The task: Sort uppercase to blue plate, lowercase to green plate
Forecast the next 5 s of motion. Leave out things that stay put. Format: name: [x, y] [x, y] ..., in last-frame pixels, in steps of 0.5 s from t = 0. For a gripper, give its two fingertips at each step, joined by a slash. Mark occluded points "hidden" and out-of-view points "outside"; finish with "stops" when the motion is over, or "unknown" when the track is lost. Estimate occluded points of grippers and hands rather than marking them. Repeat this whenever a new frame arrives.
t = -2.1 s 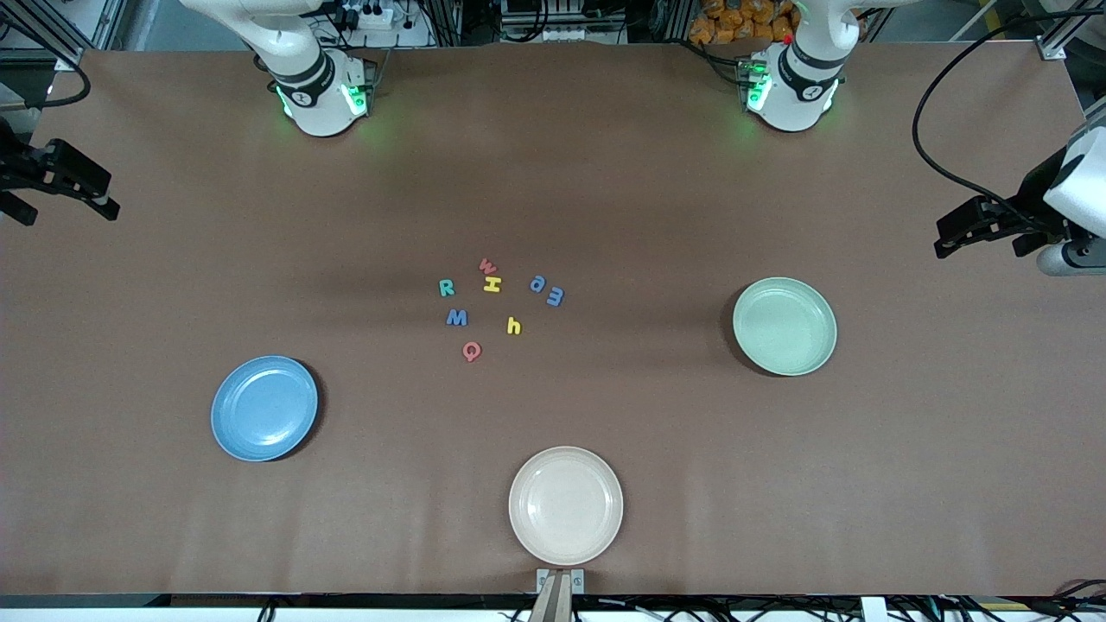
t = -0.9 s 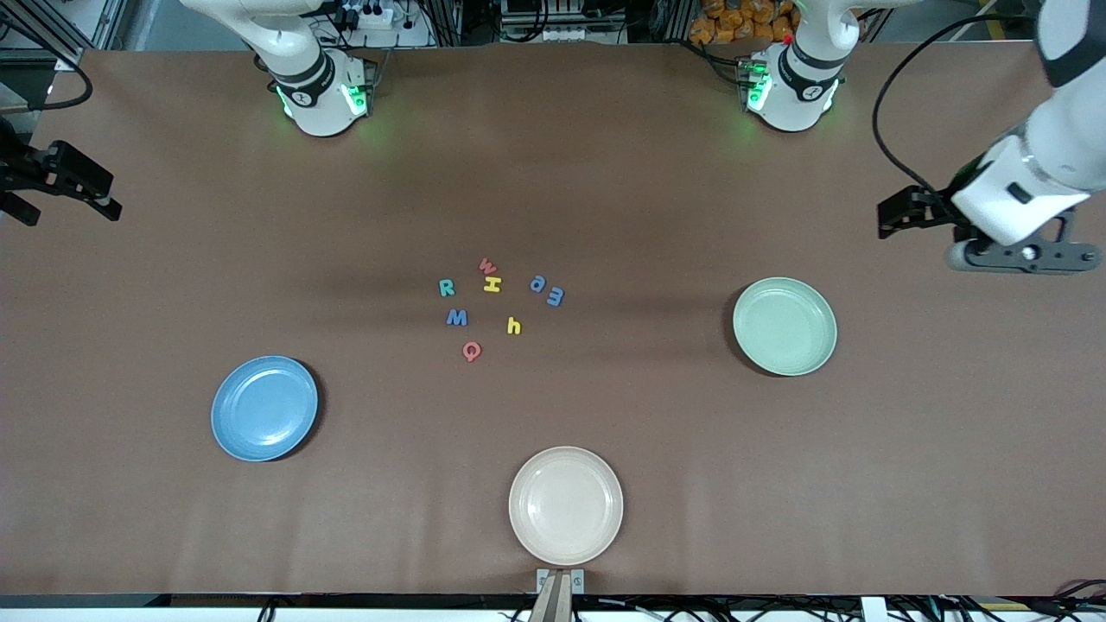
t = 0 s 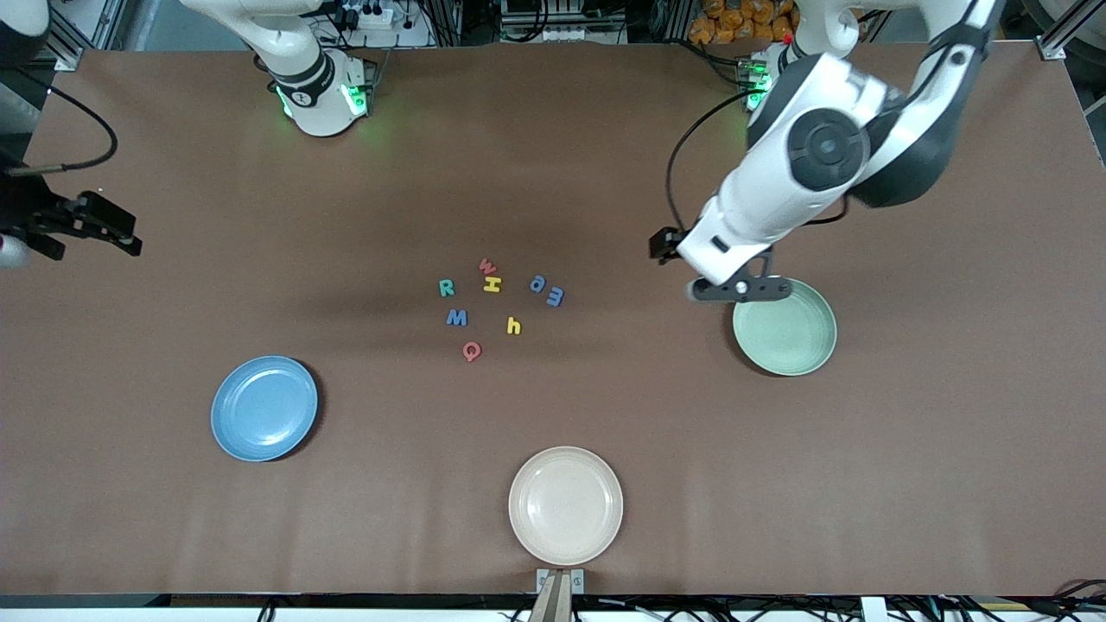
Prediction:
robot's left gripper: [661, 261]/[717, 259] [595, 288]/[646, 283] [557, 295]/[604, 293] [544, 300]/[588, 298] [542, 304]/[586, 302] [542, 305]/[583, 304] [537, 305]/[577, 304] [541, 307]/[575, 306] [540, 305]/[572, 304] stops
robot's right gripper: [68, 256]/[139, 253] [106, 305]/[170, 302] [121, 319]/[182, 317] [116, 326]/[174, 327] [122, 329]/[177, 334] [130, 324]/[183, 332] stops

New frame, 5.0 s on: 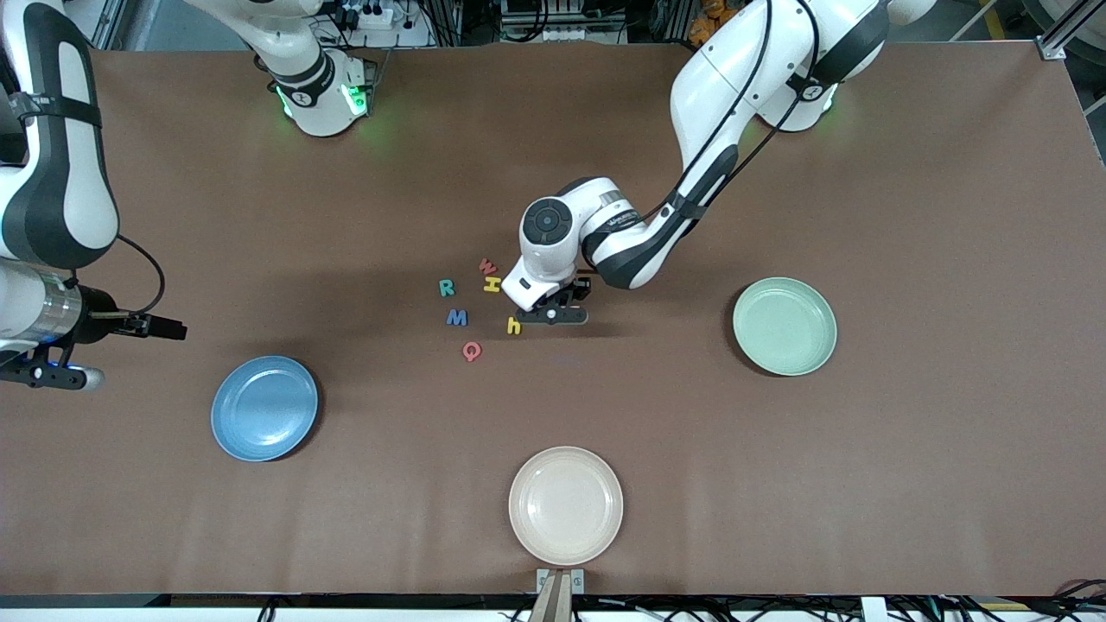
robot's left gripper: [540, 301]/[565, 301] [542, 299]/[562, 299] [545, 299]/[561, 299] [549, 301]/[561, 301] [561, 307]/[574, 307] [597, 329]/[612, 329] [686, 308]/[702, 308] [795, 309]/[811, 310] [794, 328]/[808, 329] [773, 315]/[787, 316] [772, 308]/[785, 308]
robot's right gripper: [130, 323]/[182, 331] [130, 323]/[182, 331] [130, 323]/[183, 331] [134, 323]/[187, 331] [145, 325]/[198, 331] [214, 329]/[265, 333] [323, 340]/[371, 349] [374, 339]/[419, 355] [406, 343]/[449, 360] [430, 346]/[472, 361] [447, 349]/[489, 361]

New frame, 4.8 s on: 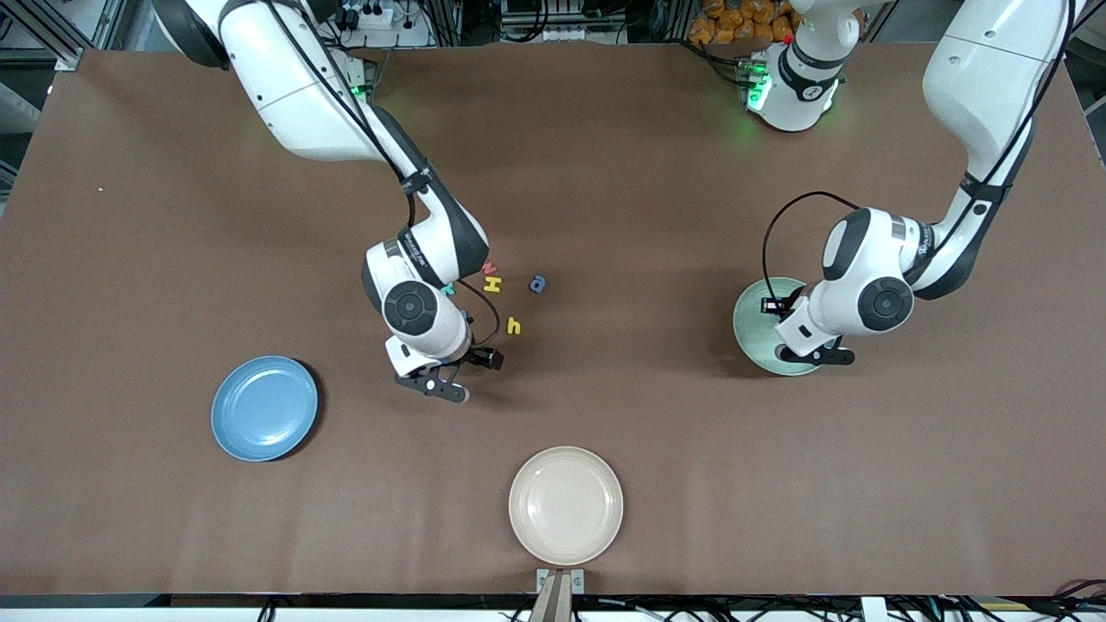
red letter Q: hidden hidden hidden hidden [472, 354] [467, 357] [400, 381] hidden hidden hidden hidden
robot's left gripper: [773, 309]/[786, 310] [768, 308]/[791, 308] [771, 313]/[809, 312] [791, 313]/[833, 308] [781, 311]/[825, 302] [739, 308]/[784, 293] [672, 285]/[718, 275] [613, 297]/[656, 286] [588, 304]/[633, 291] [560, 312]/[604, 296] [540, 317]/[582, 301]
robot's right gripper: [446, 348]/[488, 361] [447, 350]/[488, 362] [449, 348]/[490, 359] [451, 345]/[492, 356] [464, 340]/[481, 345] [460, 343]/[476, 348] [393, 370]/[409, 374] [285, 394]/[302, 396] [241, 399]/[277, 398] [293, 386]/[339, 388] [285, 385]/[331, 390]

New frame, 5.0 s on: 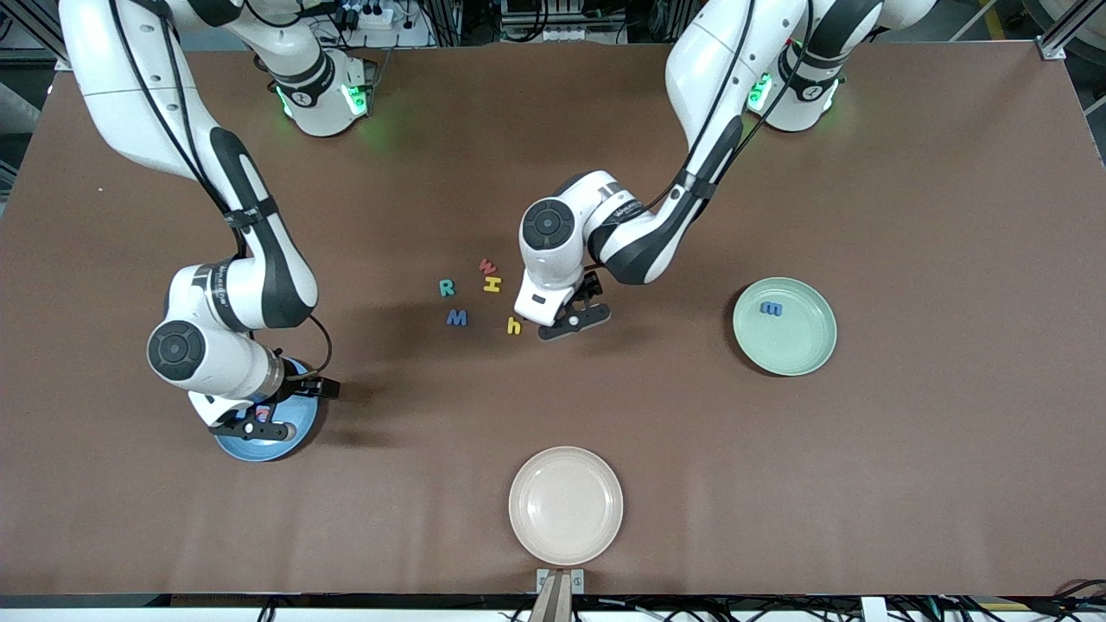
robot's left gripper: [540, 317]/[582, 301] [525, 307]/[564, 294] [521, 299]/[555, 288] [520, 293]/[553, 284] [524, 291]/[552, 283] [528, 291]/[553, 283] [528, 289]/[551, 282] [528, 287]/[549, 281] [529, 286]/[545, 281] [530, 286]/[544, 281] [535, 296]/[550, 291]

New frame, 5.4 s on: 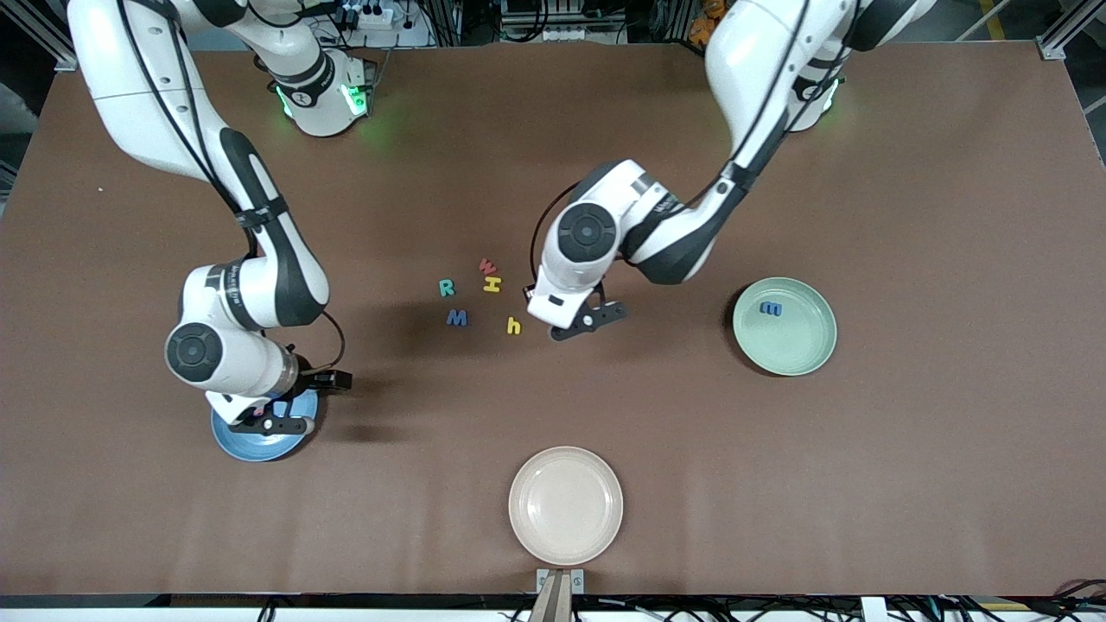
robot's left gripper: [549, 298]/[564, 292] [604, 309]/[621, 302] [707, 293]/[726, 288] [793, 294]/[812, 291] [811, 306]/[828, 304] [811, 318]/[827, 316] [803, 320]/[823, 319] [806, 327]/[831, 325] [815, 324]/[840, 320] [815, 323]/[841, 319] [799, 329]/[825, 324]
robot's right gripper: [297, 380]/[343, 381] [356, 358]/[400, 363] [434, 313]/[479, 320] [483, 271]/[527, 277] [475, 270]/[517, 276] [471, 277]/[513, 283] [470, 279]/[512, 285] [470, 279]/[511, 285] [478, 281]/[507, 286] [486, 283]/[501, 285] [478, 295]/[493, 298]

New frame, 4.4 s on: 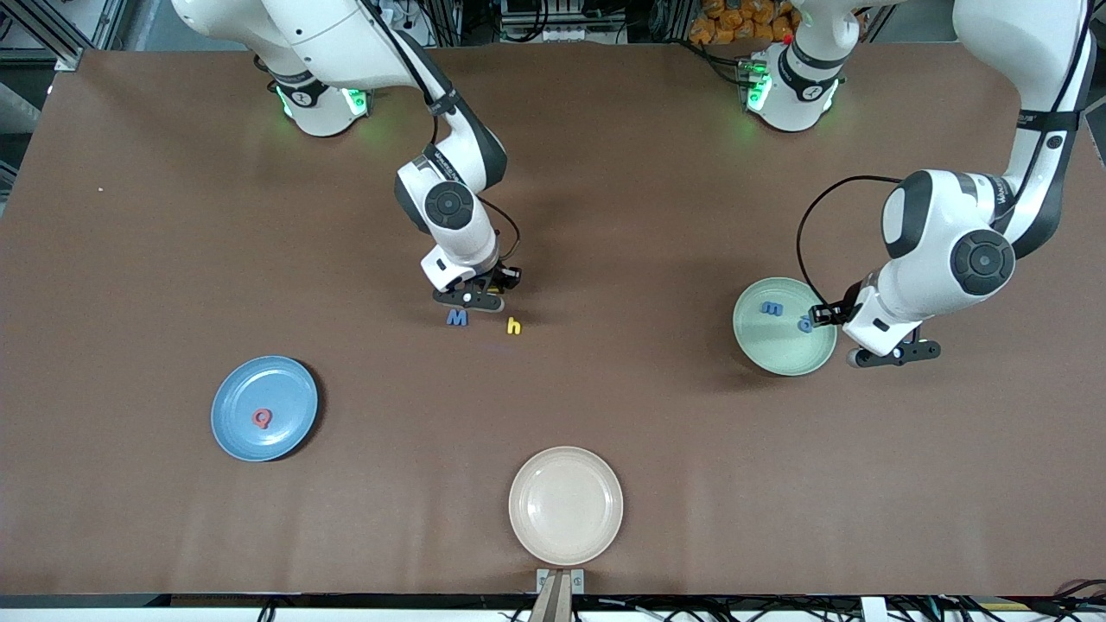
yellow uppercase H: [493, 283] hidden hidden hidden hidden [275, 404] stops
robot's left gripper: [815, 323]/[841, 319] [806, 329]/[832, 324] [726, 316]/[752, 309] [628, 306]/[655, 299] [582, 322]/[606, 316] [554, 338]/[578, 331] [521, 332]/[548, 329] [509, 332]/[537, 333] stops
robot's right gripper: [486, 283]/[501, 285] [482, 290]/[498, 293] [425, 331]/[442, 333] [332, 372]/[349, 371] [263, 398]/[282, 394] [252, 399]/[297, 387] [253, 395]/[298, 382] [245, 393]/[290, 381] stops

